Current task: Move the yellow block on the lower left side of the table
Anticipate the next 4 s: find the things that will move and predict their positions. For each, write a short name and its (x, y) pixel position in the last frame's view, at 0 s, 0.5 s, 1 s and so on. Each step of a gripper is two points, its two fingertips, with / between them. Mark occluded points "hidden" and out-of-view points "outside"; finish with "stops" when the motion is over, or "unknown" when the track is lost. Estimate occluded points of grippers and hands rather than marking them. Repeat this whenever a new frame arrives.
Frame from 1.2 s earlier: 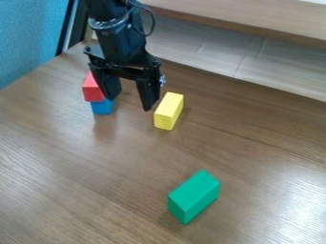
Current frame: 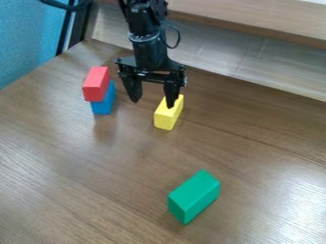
yellow block: (169, 111) (162, 116) (155, 121) (114, 142) (50, 174) (20, 169) (25, 168) (30, 168) (34, 170)
black robot gripper: (135, 102)/(170, 108) (138, 111)/(169, 116) (140, 121)/(167, 125) (103, 141)/(129, 148) (40, 168)/(67, 180) (6, 164)/(33, 176) (10, 164)/(39, 175) (20, 149)/(52, 158) (35, 122)/(69, 130)

